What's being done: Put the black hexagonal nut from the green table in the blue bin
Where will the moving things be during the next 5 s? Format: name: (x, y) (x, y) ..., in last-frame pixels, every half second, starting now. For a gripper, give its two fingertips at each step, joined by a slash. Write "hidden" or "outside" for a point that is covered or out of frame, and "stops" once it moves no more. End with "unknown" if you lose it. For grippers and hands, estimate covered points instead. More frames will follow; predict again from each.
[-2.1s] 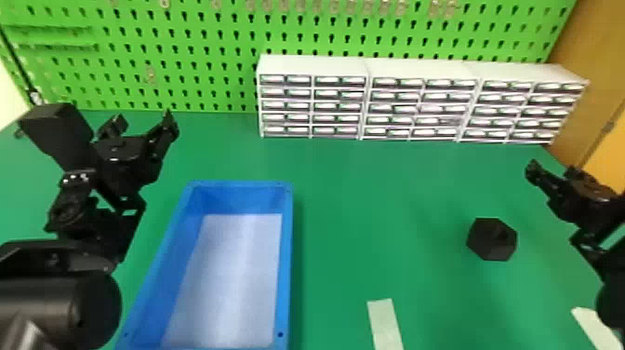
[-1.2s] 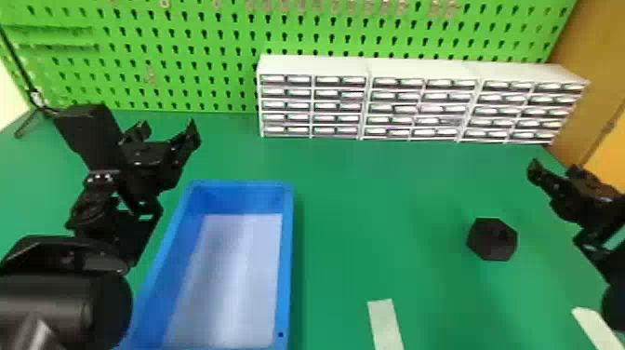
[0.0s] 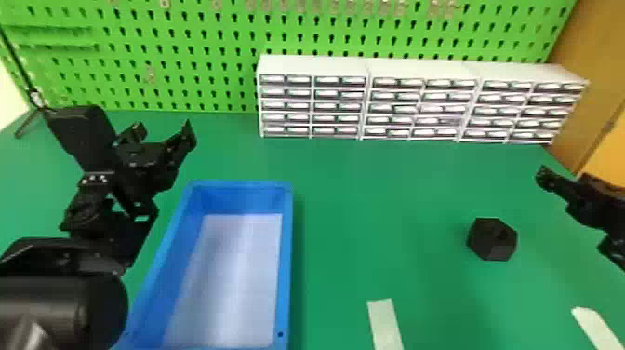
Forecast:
robot's left gripper: (141, 125)/(185, 123) (127, 124)/(173, 121) (121, 125)/(167, 121) (120, 126)/(165, 122) (120, 126)/(166, 122) (121, 126)/(166, 122) (121, 125)/(166, 122) (123, 124)/(168, 120) stops
robot's right gripper: (541, 169)/(578, 175) (541, 192)/(579, 199) (556, 221)/(598, 232) (557, 232)/(601, 243) (554, 229)/(597, 240) (554, 230)/(597, 240) (553, 229)/(596, 239) (546, 224)/(588, 233) (530, 222)/(570, 229) (510, 218)/(547, 223) (494, 218)/(529, 222)

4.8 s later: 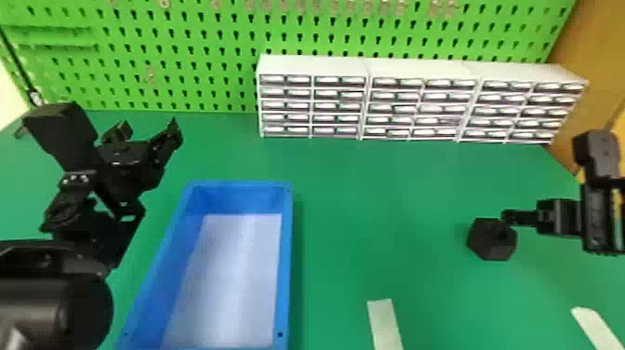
black hexagonal nut: (492, 240) (492, 240) (492, 240) (492, 240) (492, 240) (492, 240) (492, 241) (489, 239) (482, 236) (487, 218) (485, 156)
robot's right gripper: (502, 219)/(537, 224) (483, 217)/(516, 220) (468, 219)/(499, 222) (462, 224)/(492, 226) (463, 228)/(492, 229) (459, 232)/(488, 232) (458, 235)/(487, 236) (463, 236)/(475, 236) (460, 234)/(470, 234) (468, 216)/(478, 216) (465, 153)/(476, 152)

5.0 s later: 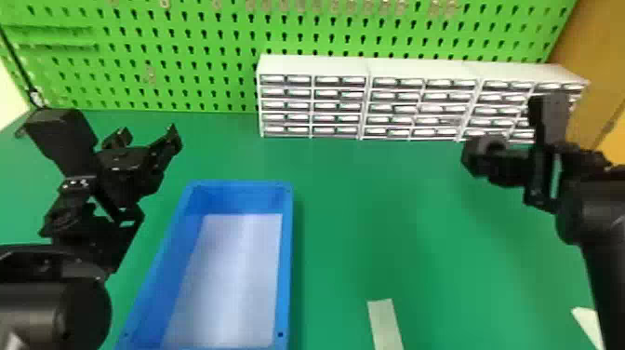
black hexagonal nut: (485, 156) (445, 96) (362, 89) (283, 115) (232, 141) (204, 162) (203, 176) (210, 208) (212, 229) (211, 234) (211, 234)
robot's right gripper: (465, 153)/(476, 152) (427, 86)/(438, 85) (338, 89)/(348, 87) (258, 123)/(268, 119) (205, 151)/(216, 146) (177, 174)/(188, 168) (171, 183)/(200, 167) (170, 194)/(207, 172) (185, 184)/(221, 166) (259, 150)/(291, 140) (323, 136)/(355, 132)

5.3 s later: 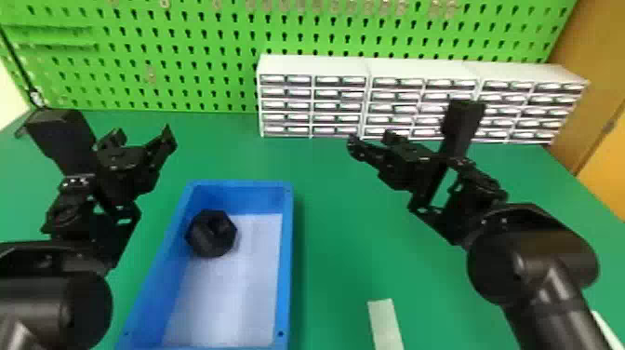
robot's right gripper: (353, 135)/(384, 133) (411, 141)/(442, 145) (460, 147)/(492, 154) (490, 165)/(524, 174) (501, 171)/(536, 181) (499, 168)/(534, 178) (498, 166)/(532, 176) (494, 164)/(528, 173) (492, 162)/(526, 171) stops

